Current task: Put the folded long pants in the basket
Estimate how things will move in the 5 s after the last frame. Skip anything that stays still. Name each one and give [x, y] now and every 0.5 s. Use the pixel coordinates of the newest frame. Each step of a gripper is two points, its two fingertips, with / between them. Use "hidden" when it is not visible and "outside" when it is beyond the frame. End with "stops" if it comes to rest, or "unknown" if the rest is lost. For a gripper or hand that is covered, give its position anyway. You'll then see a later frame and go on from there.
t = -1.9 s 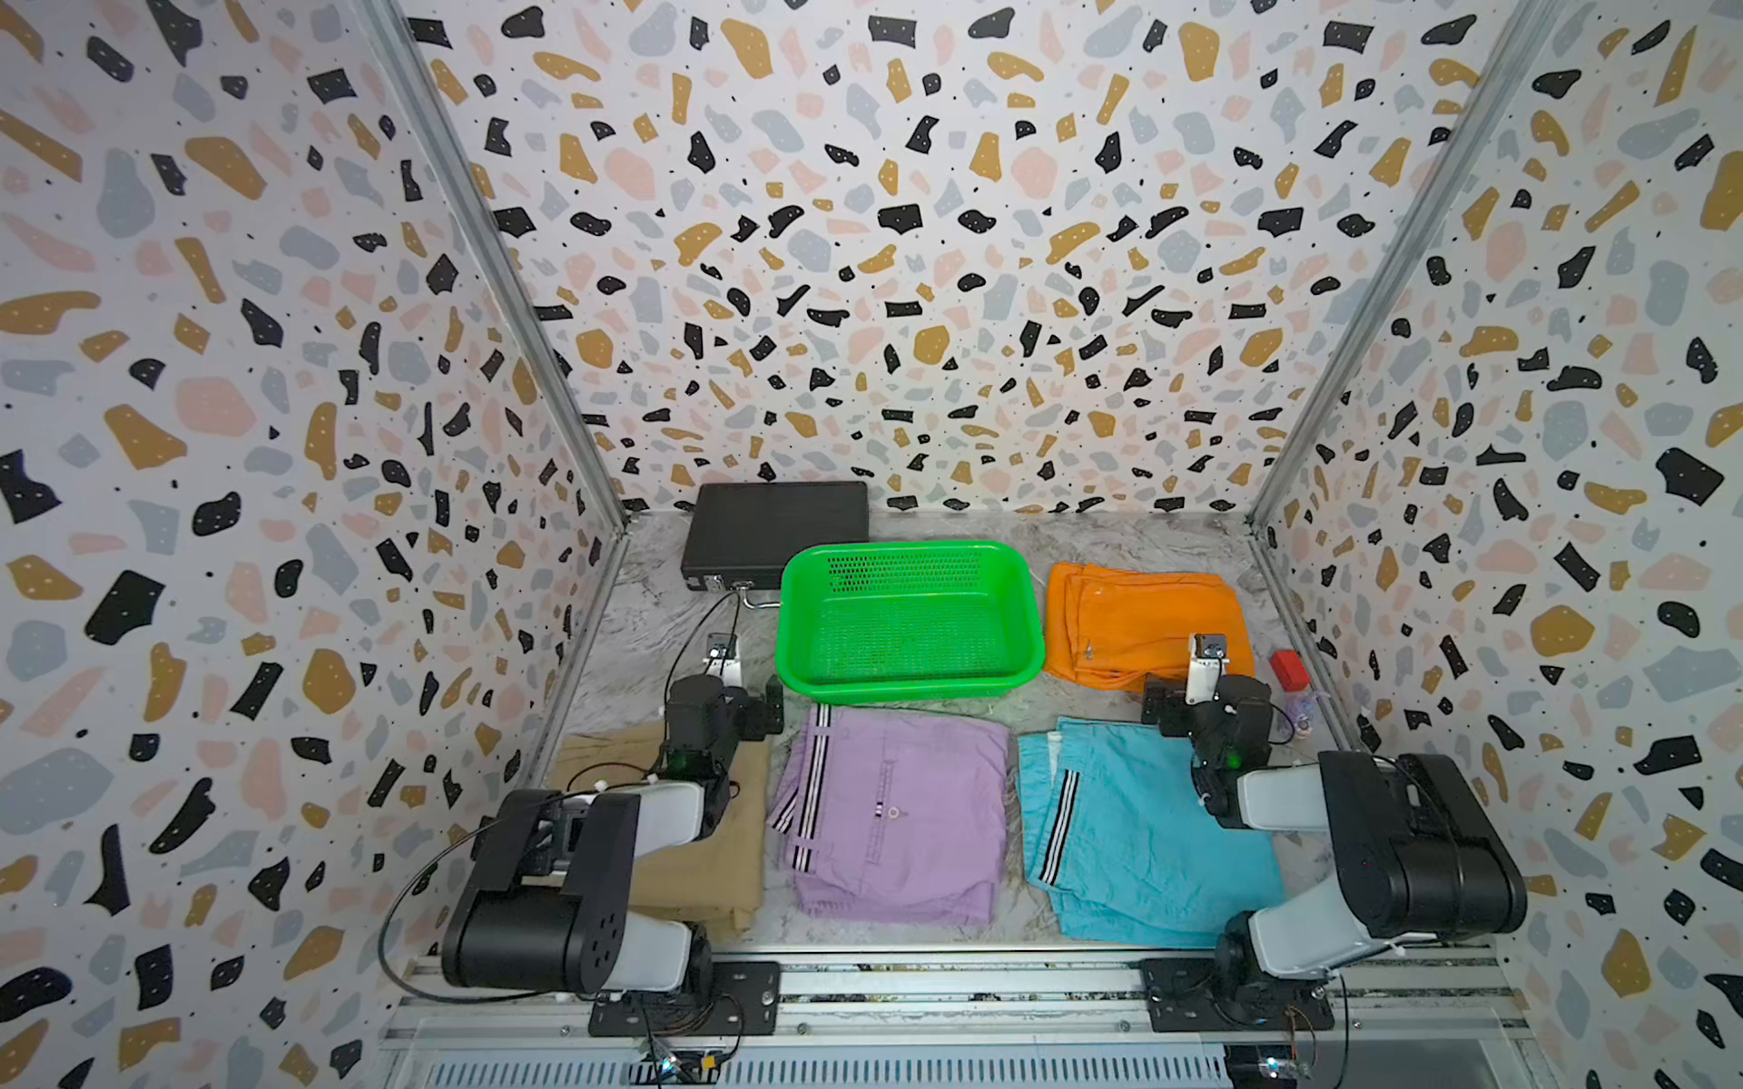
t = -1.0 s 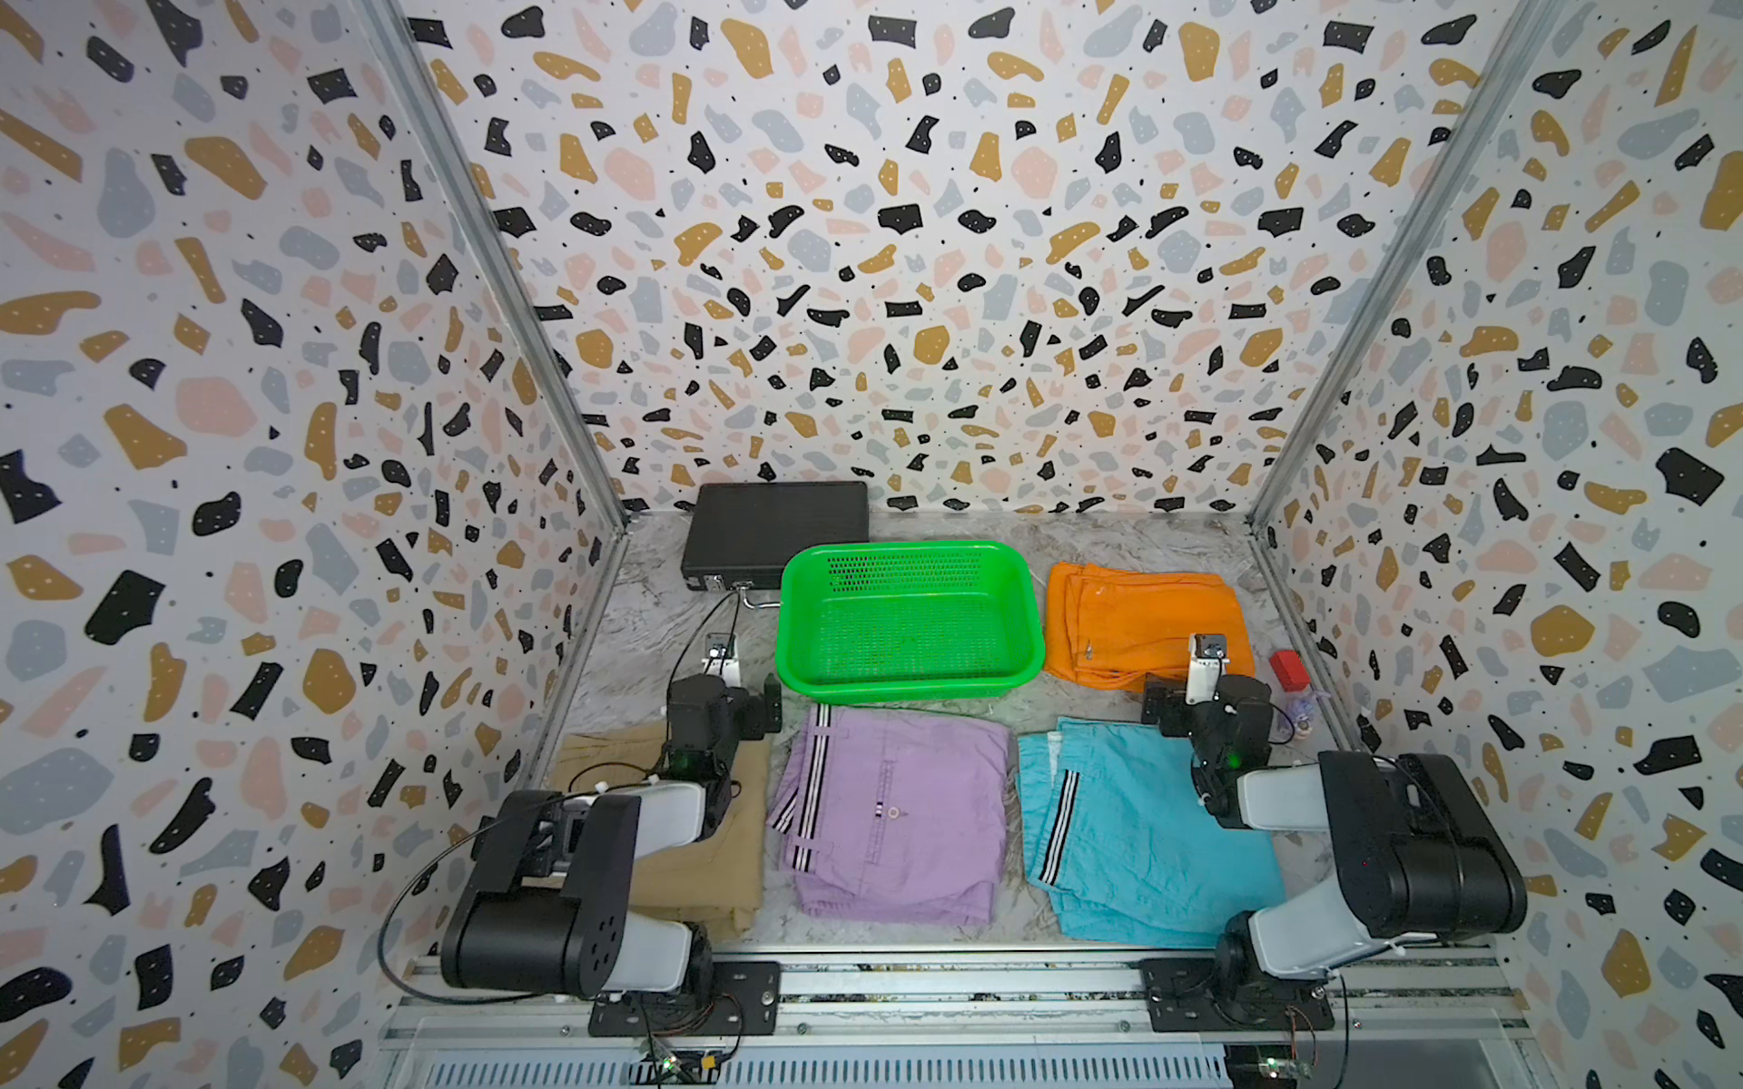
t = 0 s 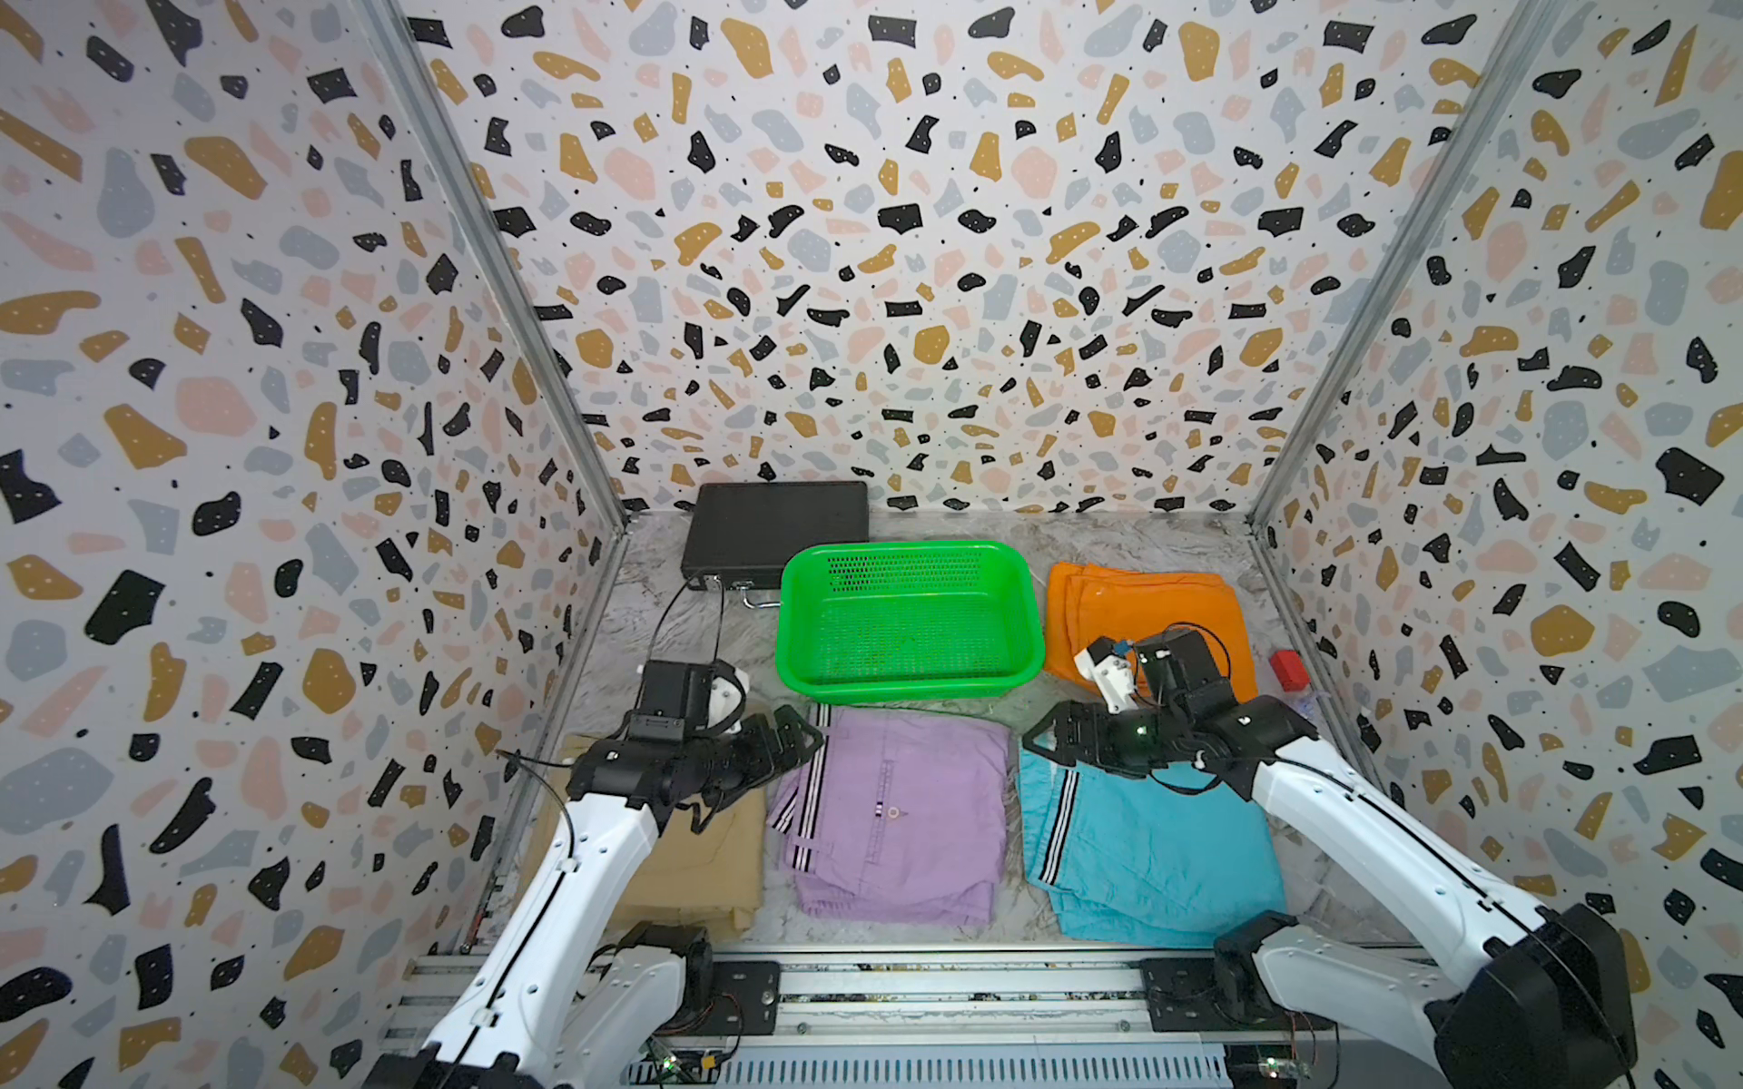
folded purple pants: [896, 811] [896, 811] [896, 811] [902, 811] [913, 817] [912, 799] [901, 712] [903, 631] [910, 615] stops
robot's left gripper: [767, 768]/[821, 737] [788, 801]/[841, 767] [778, 793]/[833, 759] [787, 793]/[841, 762] [829, 794]/[845, 785] [829, 772]/[833, 770] [824, 686]/[829, 684] [824, 597]/[828, 595] [842, 593]/[846, 590] [848, 597]/[852, 596] [848, 613]/[851, 611]
robot's right gripper: [1023, 743]/[1071, 754] [983, 812]/[1032, 822] [964, 803]/[1008, 811] [990, 804]/[993, 805] [995, 803]/[997, 803] [1000, 785]/[1003, 785] [983, 696]/[985, 696] [975, 597]/[977, 598] [977, 593]/[980, 593] [980, 600]/[982, 601] [988, 623]/[990, 623]

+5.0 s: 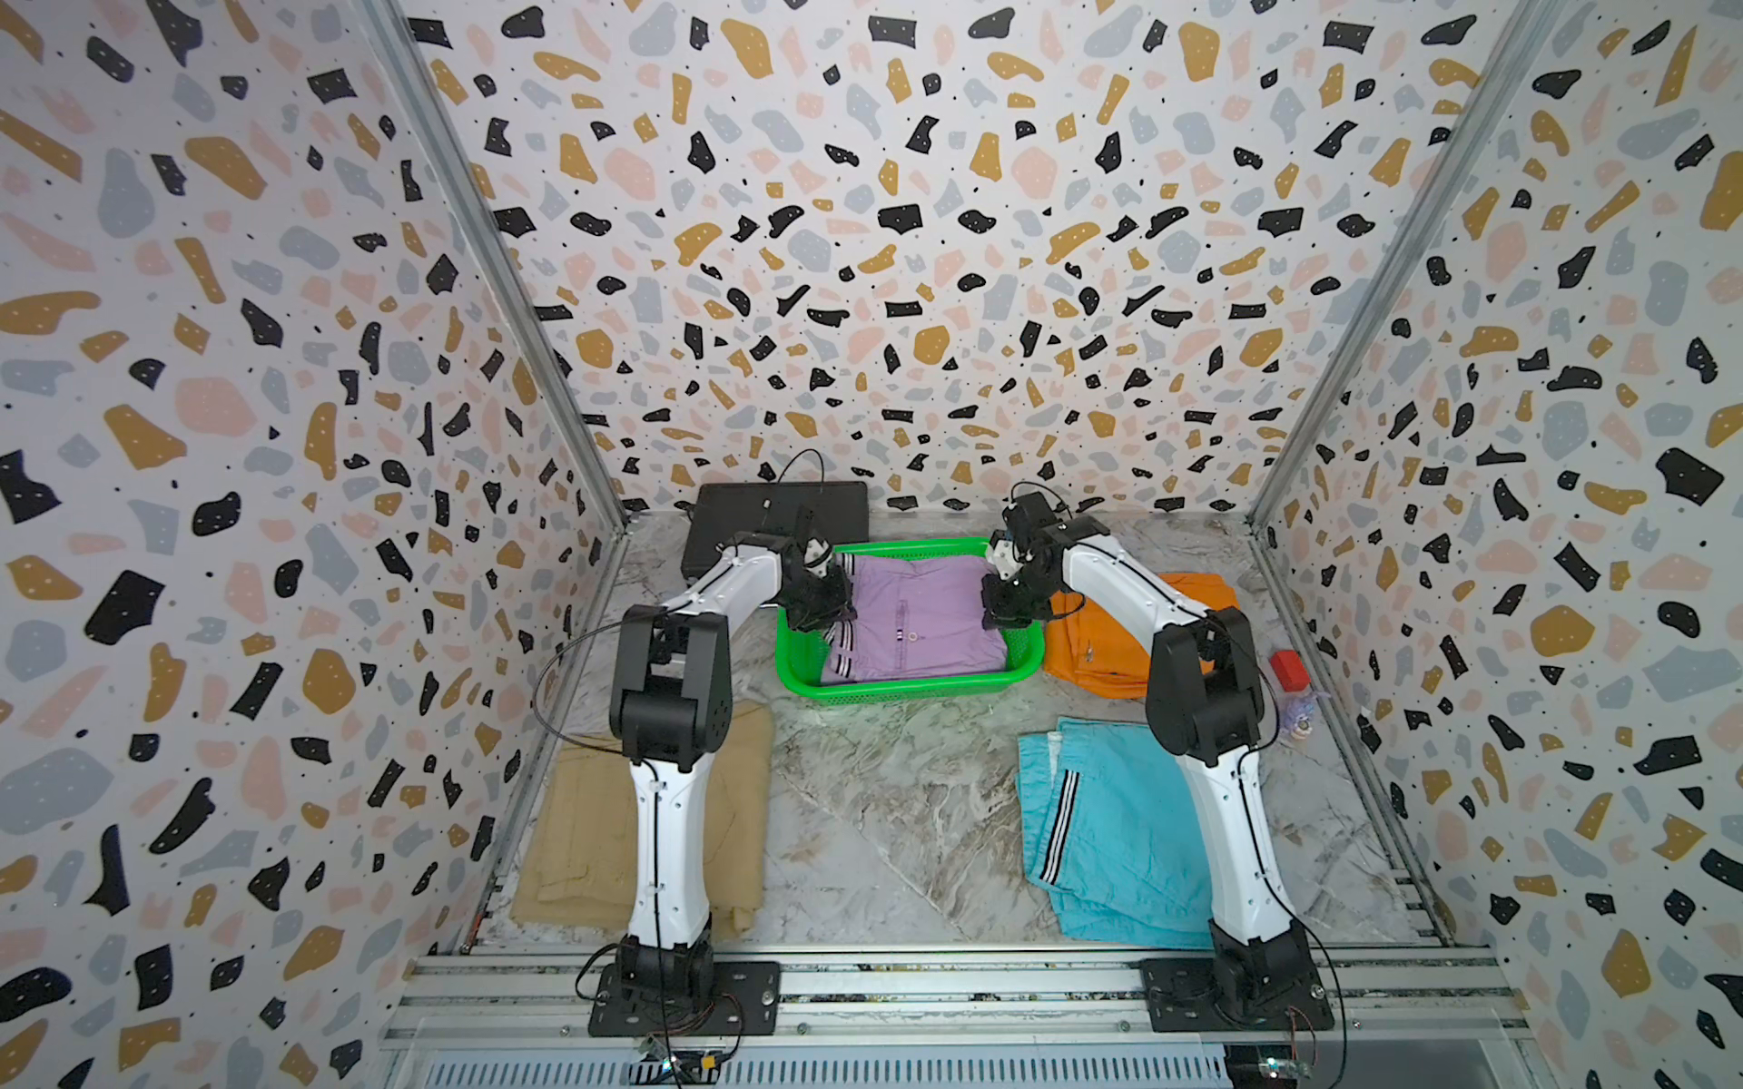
folded tan pants: [654, 822] [654, 822] [654, 822] [654, 822] [654, 822] [708, 827] [824, 827] [889, 825] [893, 822] [891, 809] [885, 777]
robot's left gripper: [846, 614]/[851, 611] [800, 599]/[854, 577] [698, 610]/[771, 582] [620, 755]/[702, 719] [616, 802]/[699, 763] [631, 811]/[712, 773] [707, 824]/[766, 775] [756, 858]/[805, 806] [798, 825]/[815, 810] [798, 790]/[802, 787] [784, 756]/[789, 753]
robot's right gripper: [987, 624]/[990, 624] [977, 601]/[1014, 603] [889, 632]/[934, 630] [788, 821]/[835, 813] [728, 845]/[770, 844] [779, 840]/[783, 840] [939, 828]/[943, 826] [983, 831]/[987, 830] [983, 831]/[987, 830] [983, 822]/[987, 821] [991, 783]/[994, 781]

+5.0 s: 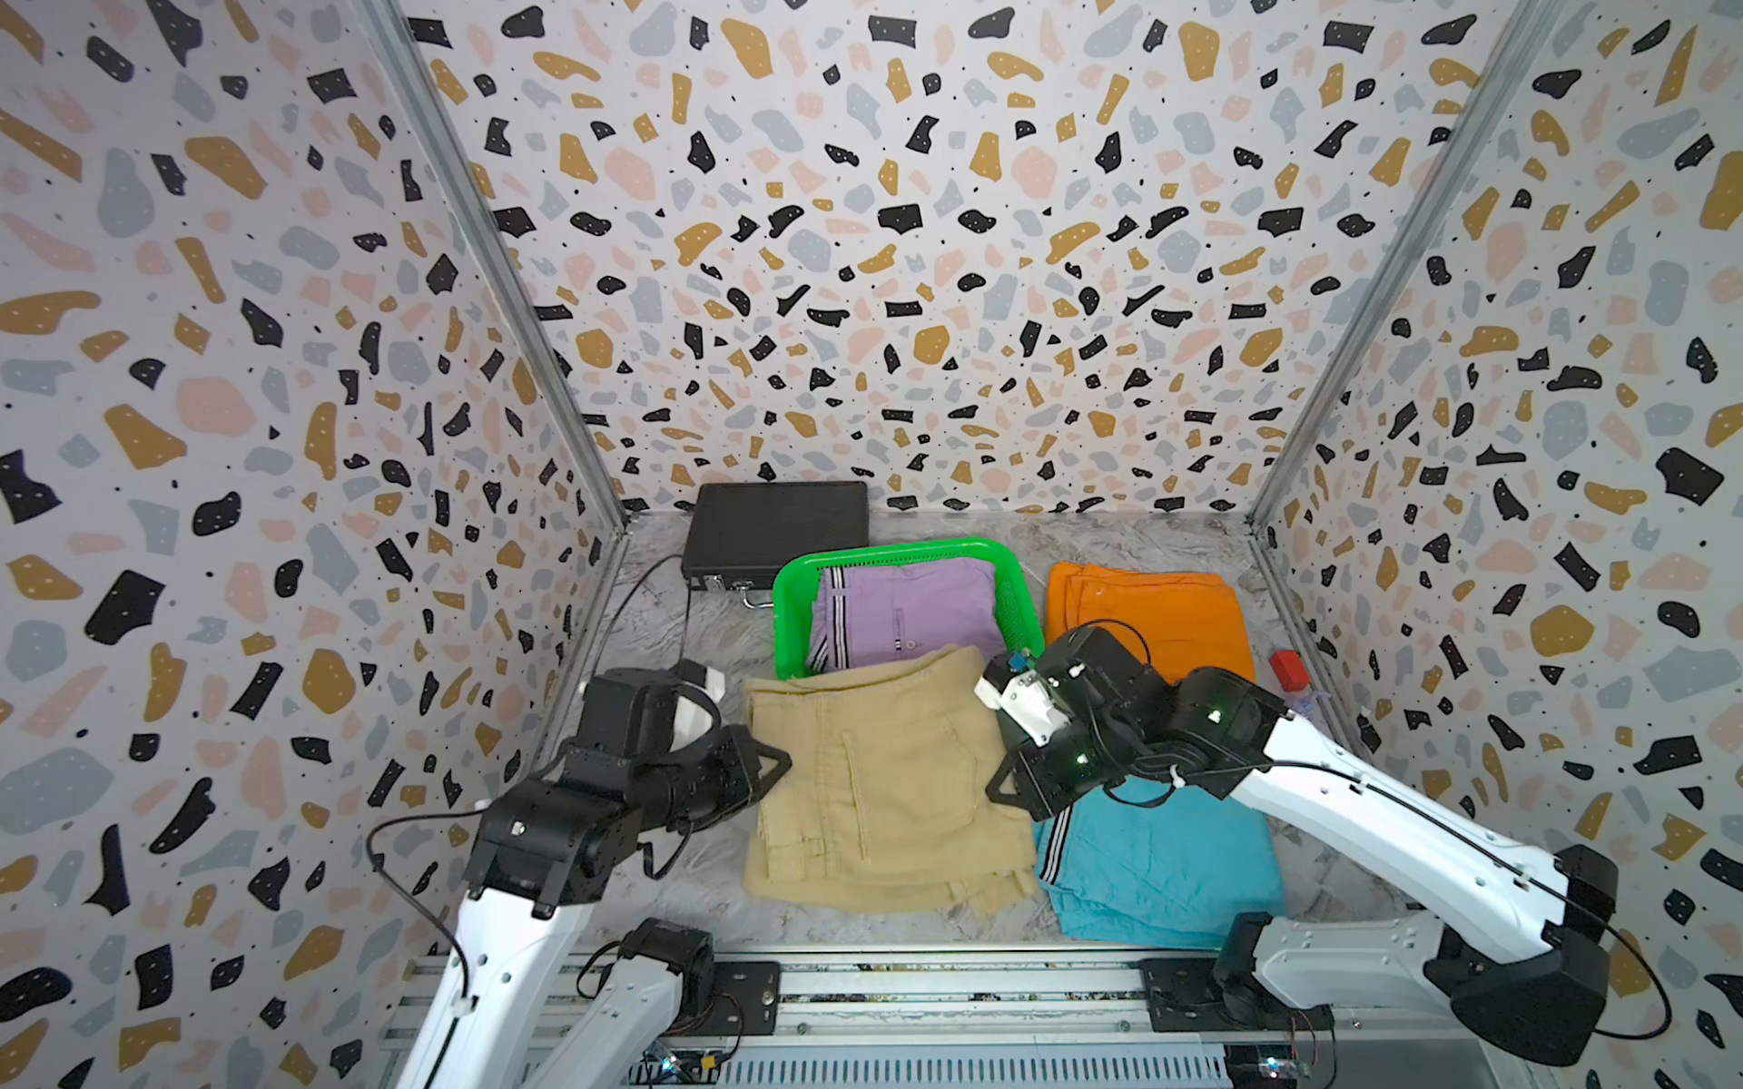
folded tan pants: [885, 784] [889, 676] [901, 623] stops
robot's left gripper: [783, 765]/[789, 762] [801, 647]/[807, 644] [822, 591]/[828, 589] [837, 582]/[842, 580] [836, 589]/[841, 586] [834, 627]/[839, 624] [821, 632]/[848, 618] [807, 566]/[840, 550] [834, 615]/[864, 603] [830, 606]/[862, 594] [815, 579]/[881, 566]
robot's right gripper: [992, 792]/[995, 789] [975, 667]/[979, 666] [983, 596]/[987, 596] [970, 595]/[973, 595] [974, 598]/[978, 599] [988, 642]/[992, 642] [979, 646]/[1001, 646] [986, 566]/[1011, 565] [955, 594]/[971, 595] [956, 609]/[979, 612] [990, 558]/[1039, 562]

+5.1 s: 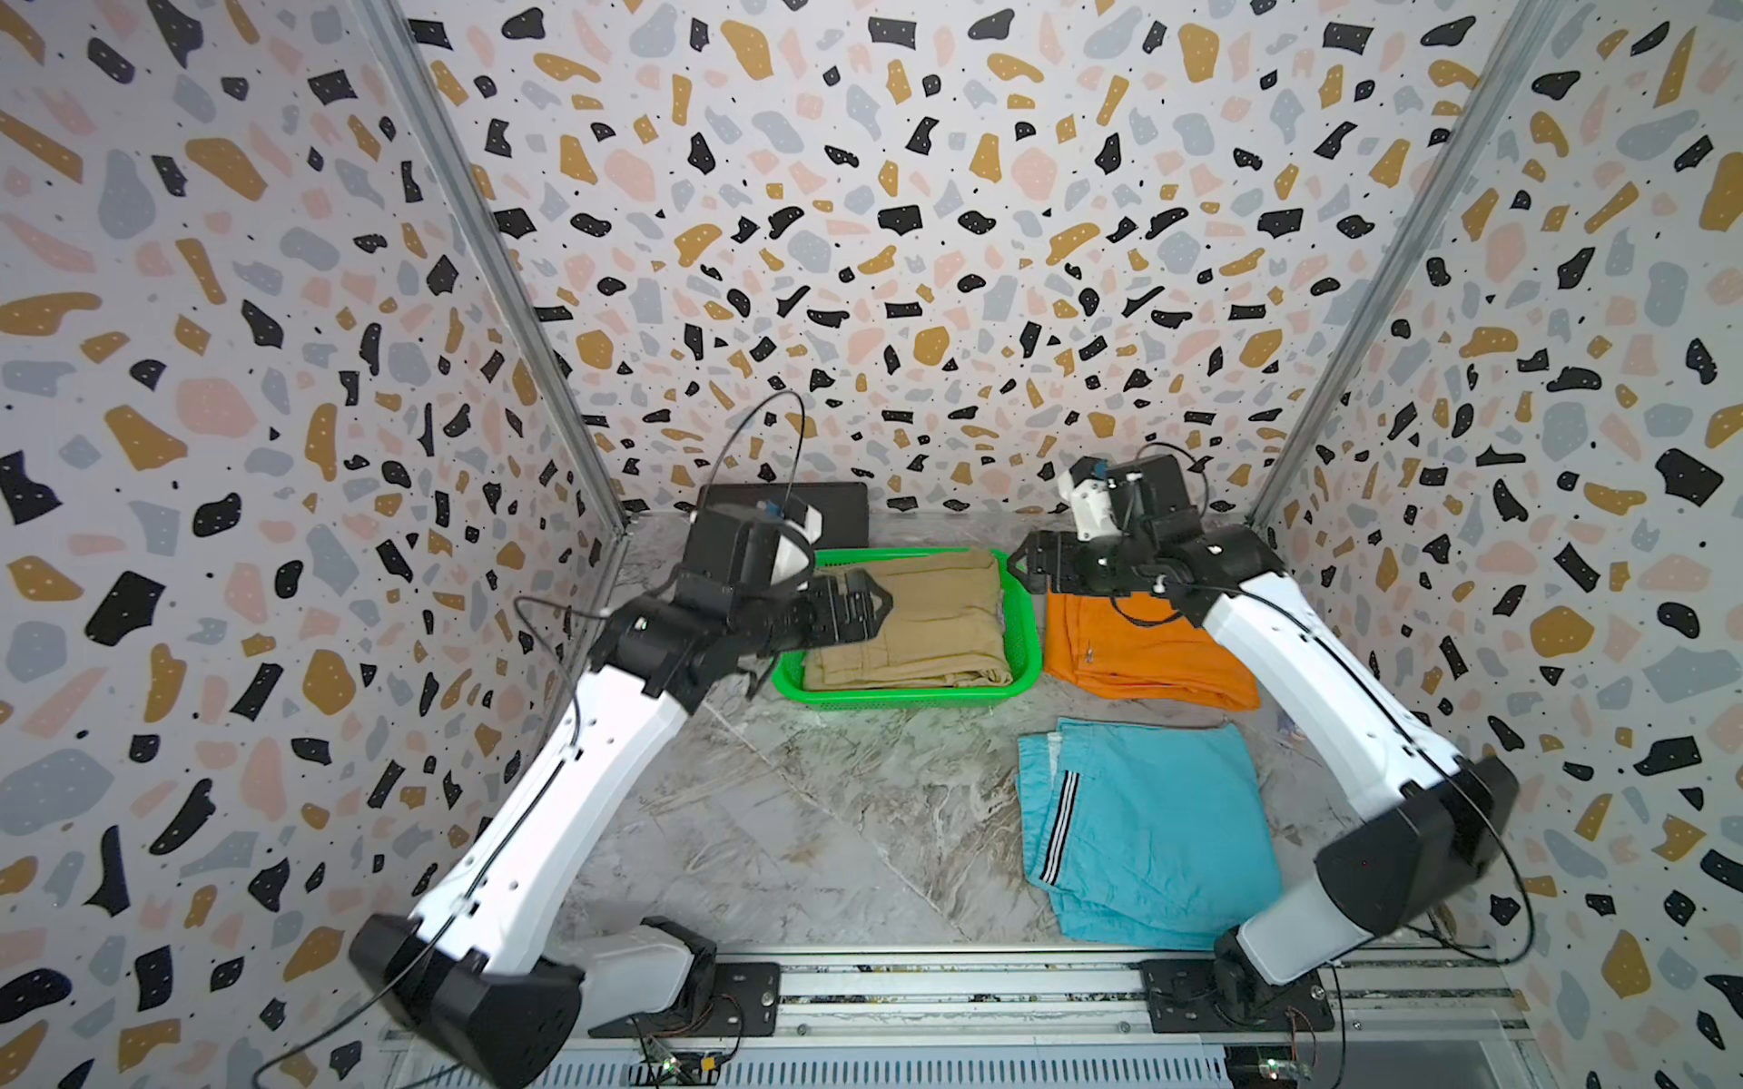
folded turquoise pants: [1149, 830] [1149, 830] [1149, 830] [1136, 836] [1074, 847] [986, 849] [950, 849] [956, 834] [946, 751] [922, 649] [913, 610]
robot's left gripper: [826, 612]/[891, 600] [919, 836]/[982, 828] [997, 815]/[1050, 807] [1054, 824]/[1055, 824] [939, 835]/[942, 836] [860, 826]/[864, 827] [853, 825]/[857, 825] [858, 821]/[862, 821] [849, 762]/[853, 762] [834, 615]/[837, 615] [836, 592]/[839, 591]
robot's right gripper: [1009, 563]/[1062, 566] [1104, 654]/[1176, 664] [1118, 658]/[1192, 672] [1126, 656]/[1201, 670] [1116, 689]/[1190, 702] [1061, 803]/[1103, 826] [1028, 808]/[1055, 830] [1032, 810]/[1035, 811] [1047, 745]/[1050, 746] [994, 602]/[996, 603] [973, 580]/[976, 581]

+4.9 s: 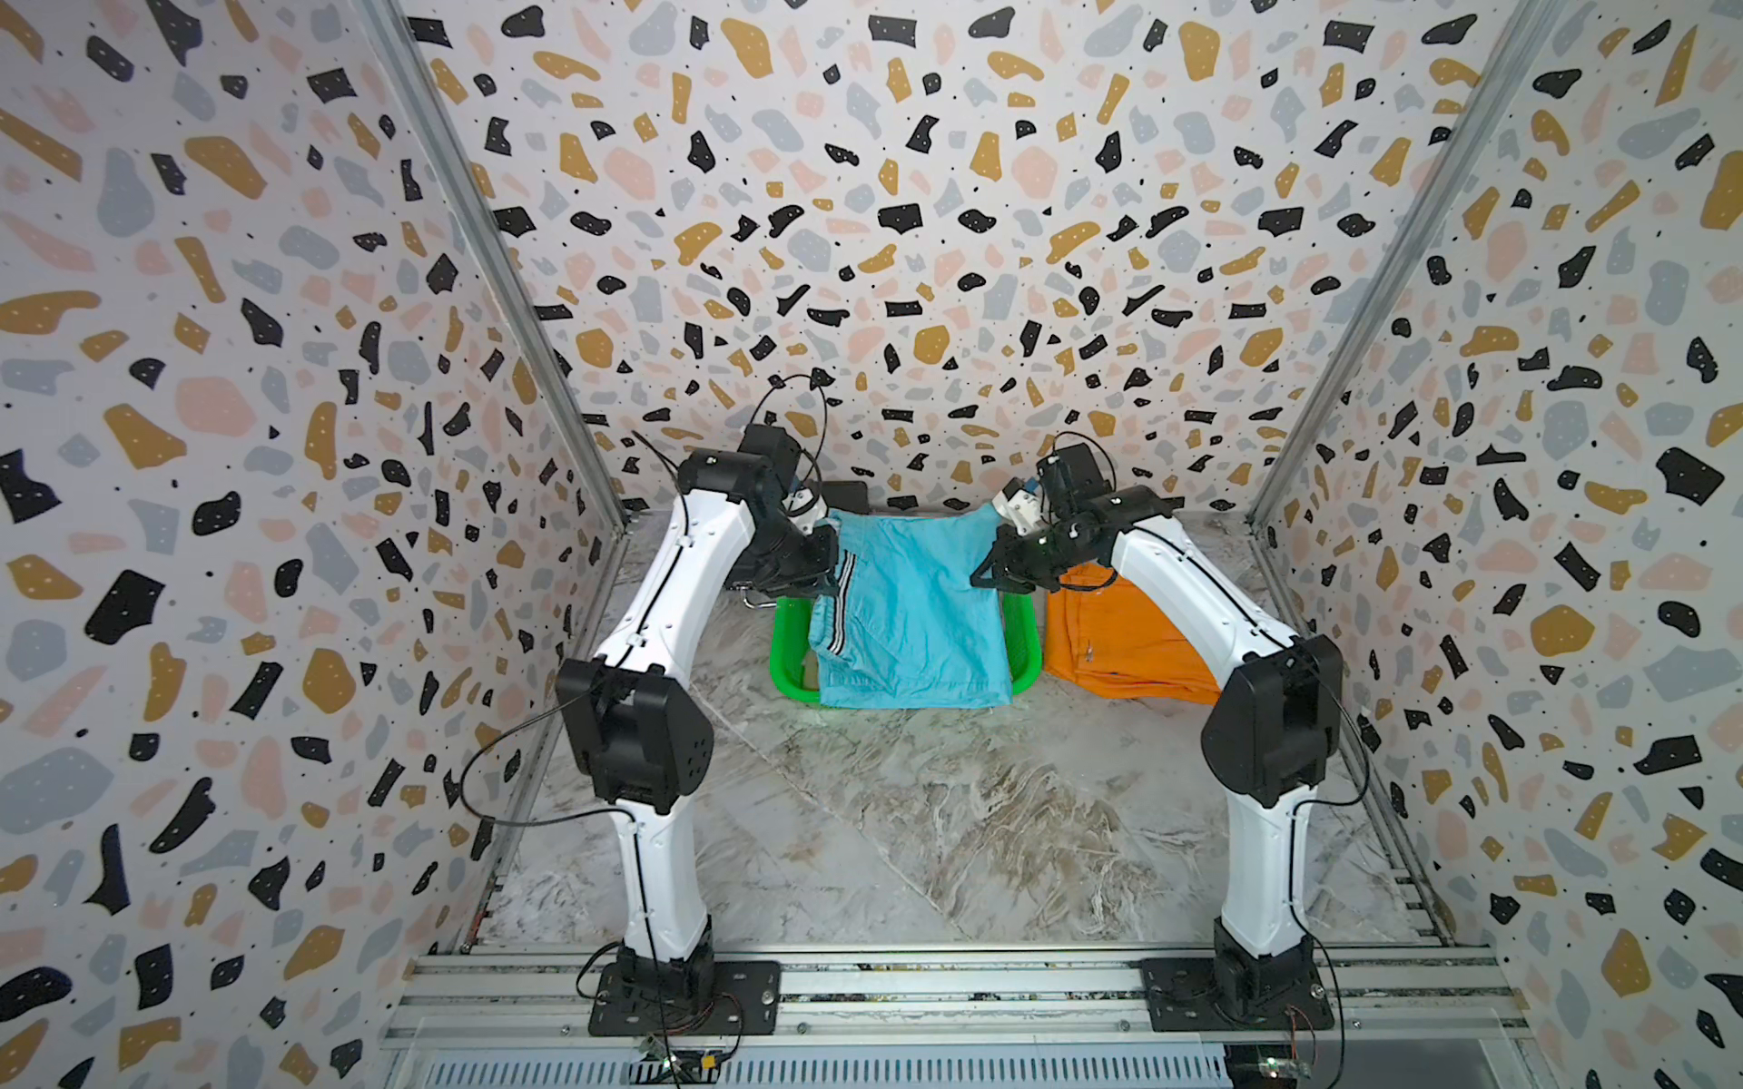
robot's left gripper: [835, 592]/[838, 591] [831, 600]/[834, 600] [828, 621]/[831, 620] [806, 595]/[835, 585] [838, 624]/[866, 612] [854, 660]/[878, 650] [854, 643]/[879, 632] [851, 560]/[875, 550] [842, 602]/[864, 594] [822, 551]/[852, 538] [780, 663]/[832, 636]
robot's right gripper: [973, 580]/[975, 581] [975, 588]/[977, 589] [977, 615]/[979, 615] [977, 592]/[1004, 596] [977, 616]/[1001, 619] [959, 674]/[977, 677] [963, 656]/[985, 658] [948, 555]/[968, 555] [958, 608]/[981, 607] [1013, 555]/[1076, 566] [1120, 669]/[1170, 719]

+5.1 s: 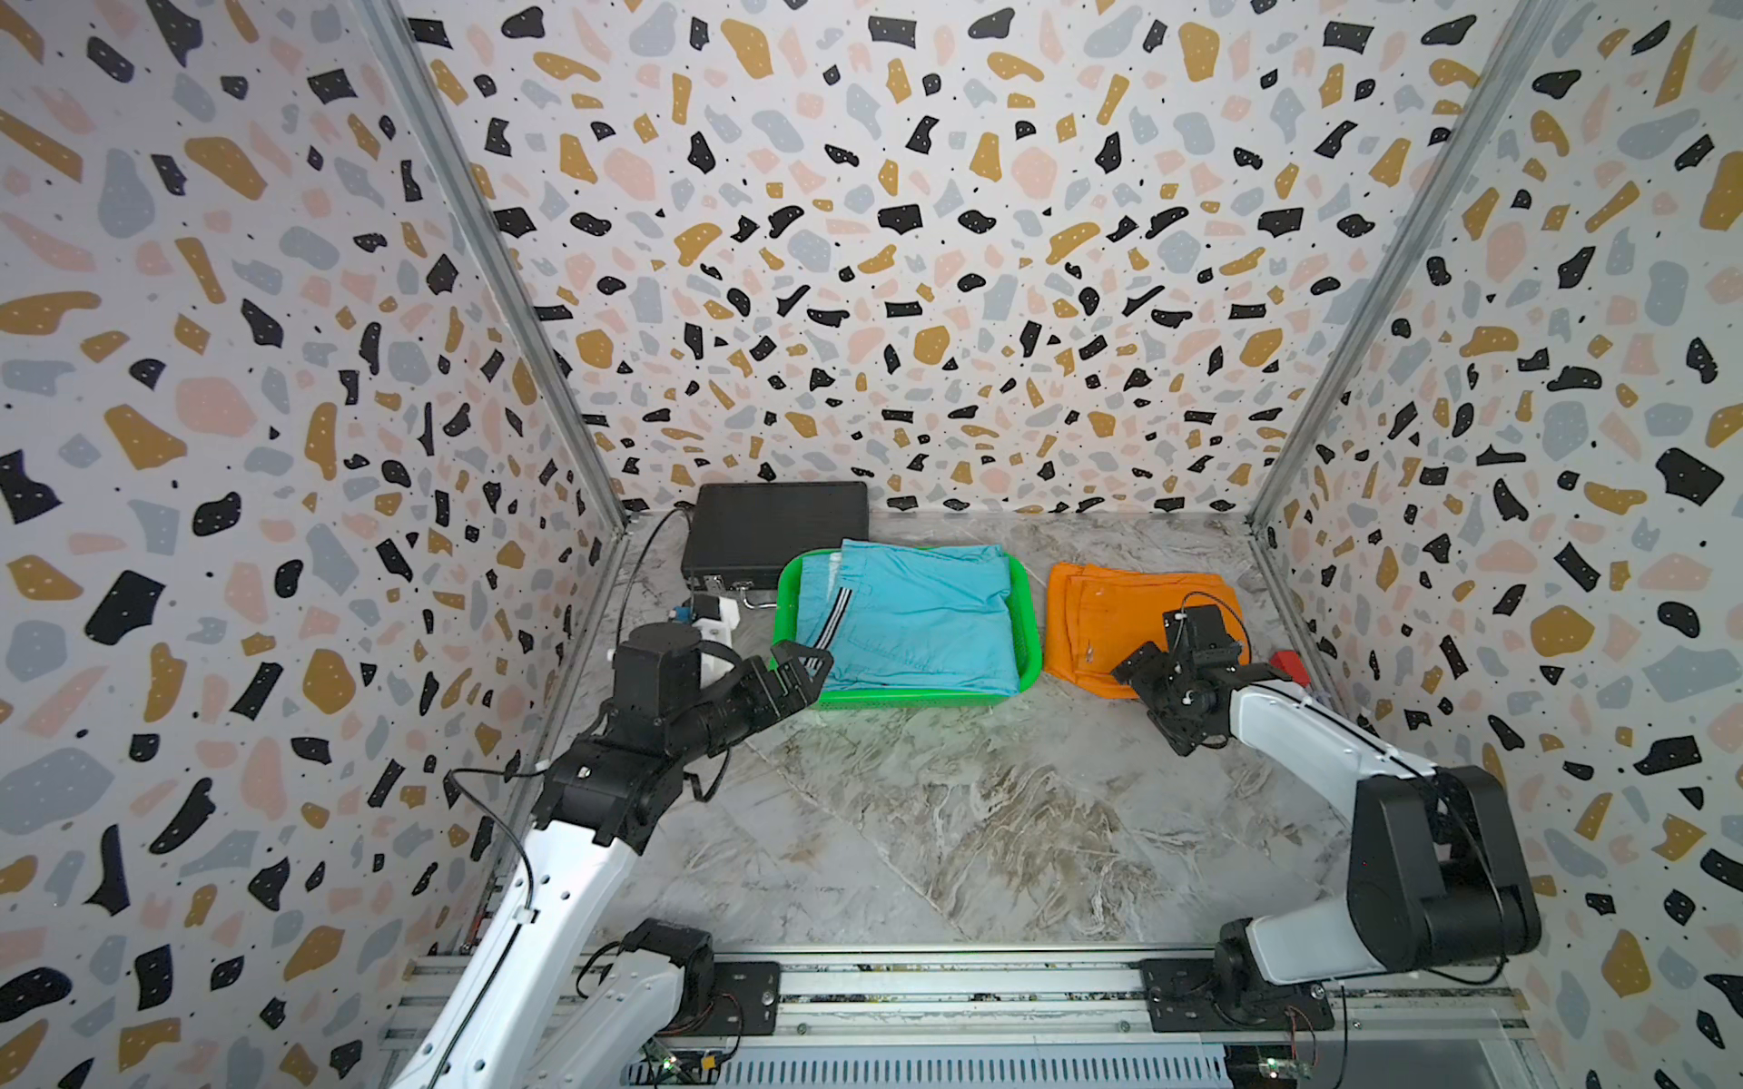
folded orange pants: [1149, 634] [1150, 618] [1152, 615] [1145, 616] [1130, 709] [1104, 790] [1101, 807] [1110, 811] [1110, 813] [1031, 830] [1008, 841]
robot's left gripper: [778, 687]/[829, 658] [778, 692]/[827, 661] [781, 699]/[831, 667] [783, 702]/[834, 672] [814, 730]/[866, 704] [889, 814]/[946, 794] [941, 819]/[997, 804] [983, 817]/[1033, 805] [1020, 816]/[1022, 816] [936, 803]/[938, 803] [916, 811]/[918, 812]
robot's right gripper: [1122, 674]/[1166, 726] [1121, 654]/[1155, 698] [1128, 626]/[1165, 679] [1131, 644]/[1135, 649] [1137, 756]/[1140, 760] [1130, 865]/[1134, 870] [1092, 823]/[1119, 867] [1088, 734]/[1114, 768] [1098, 738]/[1131, 768] [1104, 765]/[1159, 793] [1066, 825]/[1114, 855]

